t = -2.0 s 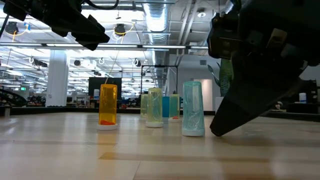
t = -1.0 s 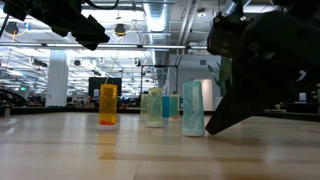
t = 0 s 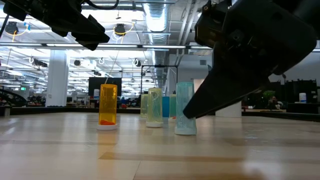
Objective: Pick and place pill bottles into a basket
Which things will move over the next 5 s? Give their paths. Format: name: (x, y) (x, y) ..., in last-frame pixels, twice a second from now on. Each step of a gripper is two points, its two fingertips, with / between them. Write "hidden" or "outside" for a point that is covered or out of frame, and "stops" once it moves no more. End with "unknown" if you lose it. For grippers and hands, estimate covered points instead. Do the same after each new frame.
light blue pill bottle: (186, 109) (186, 109) (183, 107) (176, 75) (169, 42) (173, 45) (175, 58) (168, 67) (166, 82) hidden hidden
yellow pill bottle: (154, 107) (154, 107) (154, 107) (158, 108) (162, 108) stops
robot's left gripper: (108, 39)/(99, 33) (108, 39)/(99, 33) (108, 39)/(99, 33) (108, 39)/(99, 33) (108, 39)/(99, 33) (108, 39)/(99, 33) (108, 39)/(99, 33) (109, 39)/(100, 33) (110, 36)/(102, 30) (114, 35)/(107, 29) (114, 35)/(107, 28)
robot's right gripper: (187, 113)/(188, 116) (181, 109)/(183, 112) (178, 104)/(180, 108) (162, 89)/(165, 92) (165, 37)/(167, 42) (169, 41)/(171, 44) (171, 58)/(174, 60) (168, 61)/(170, 63) (161, 83)/(163, 84) (169, 89)/(171, 90) (170, 92)/(172, 92)

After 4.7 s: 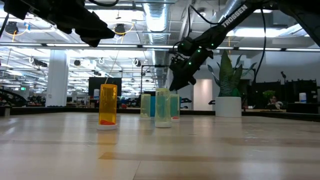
robot's left gripper: (114, 35)/(107, 28) (114, 34)/(107, 28) (114, 30)/(107, 22) (114, 28)/(106, 21) (113, 29)/(106, 21) (113, 29)/(106, 21) (113, 30)/(105, 22) (112, 26)/(104, 16) (113, 49)/(105, 41) (115, 50)/(106, 41) (110, 46)/(99, 37)
robot's right gripper: (170, 90)/(172, 91) (169, 91)/(171, 92) (169, 94)/(171, 95) (170, 97)/(172, 98) (170, 97)/(172, 98) (170, 97)/(173, 98) (169, 97)/(173, 98) (172, 91)/(175, 93) (175, 58)/(178, 61) outside/(198, 9) outside

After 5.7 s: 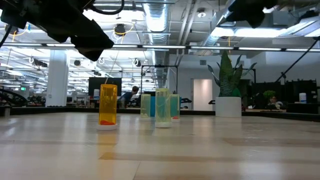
orange pill bottle: (107, 107) (107, 107) (107, 107) (107, 107) (107, 107) (108, 107) (108, 107) (110, 107) (120, 99) (138, 78) (156, 54)
robot's left gripper: (112, 44)/(102, 35) (111, 54)/(103, 44) (98, 79)/(87, 73) (90, 89)/(78, 86) (99, 92)/(89, 90) (108, 111)/(97, 111) (116, 102)/(106, 102) (121, 101)/(112, 100) (124, 93)/(119, 92) (147, 72)/(143, 70) (164, 46)/(161, 45)
robot's right gripper: (229, 10)/(227, 19) (222, 22)/(220, 30) (218, 17)/(215, 25) (219, 16)/(216, 25) (222, 14)/(217, 23) (221, 14)/(217, 23) (221, 14)/(217, 23) (222, 14)/(217, 23) (219, 15)/(215, 24) (213, 22)/(211, 30) (212, 23)/(210, 30)

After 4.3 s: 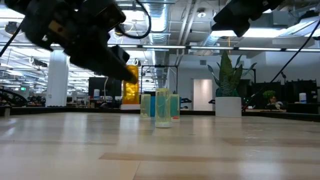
orange pill bottle: (130, 87) (149, 63) (157, 47) (152, 45) (154, 56) (155, 77) (155, 82) hidden hidden hidden hidden
robot's left gripper: (137, 82)/(132, 79) (158, 55)/(155, 53) (161, 37)/(158, 35) (152, 43)/(151, 42) (155, 56)/(154, 55) (155, 76)/(154, 75) (156, 80)/(155, 79) (158, 83)/(157, 81) (146, 86)/(145, 82) (126, 32)/(118, 24) (95, 35)/(87, 27)
robot's right gripper: (214, 20)/(212, 28) (212, 24)/(211, 31) (210, 23)/(209, 30) (211, 29)/(210, 35) (210, 33)/(209, 38) (206, 36)/(206, 40) (205, 38)/(206, 42) (205, 38)/(206, 42) (208, 56)/(209, 59) (195, 49)/(198, 53) (198, 29)/(201, 35)

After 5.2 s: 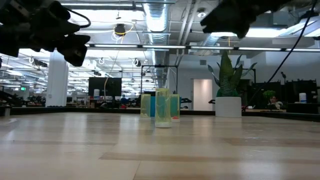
robot's left gripper: (89, 38)/(80, 29) (80, 32)/(70, 24) (75, 30)/(63, 21) (75, 31)/(63, 21) (75, 30)/(63, 21) (69, 28)/(55, 18) (78, 36)/(68, 28) (72, 63)/(61, 58) (70, 67)/(57, 64) (73, 51)/(61, 48) (74, 50)/(62, 47)
robot's right gripper: (201, 24)/(203, 31) (205, 37)/(207, 43) (204, 43)/(206, 49) (197, 57)/(200, 61) (191, 70)/(194, 74) (183, 87)/(188, 89) (184, 91)/(188, 93) (182, 92)/(187, 94) (180, 94)/(185, 97) (177, 95)/(181, 98) (177, 99)/(180, 100)

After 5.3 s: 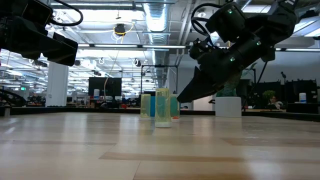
yellow bottle with red pills: (174, 108) (174, 108) (174, 108) (174, 108) (174, 108) (174, 109) (174, 115) (174, 116) (175, 116) (179, 116) (187, 116)
robot's left gripper: (74, 51)/(62, 47) (75, 46)/(63, 42) (75, 45)/(63, 40) stops
robot's right gripper: (178, 100)/(180, 101) (177, 99)/(179, 101) (175, 96)/(177, 99) (175, 97)/(177, 98) (175, 97)/(177, 99) (173, 94)/(174, 95) (170, 92)/(171, 93) (173, 96)/(175, 97) (173, 92)/(182, 97) (173, 114)/(184, 118) (170, 119)/(181, 122)

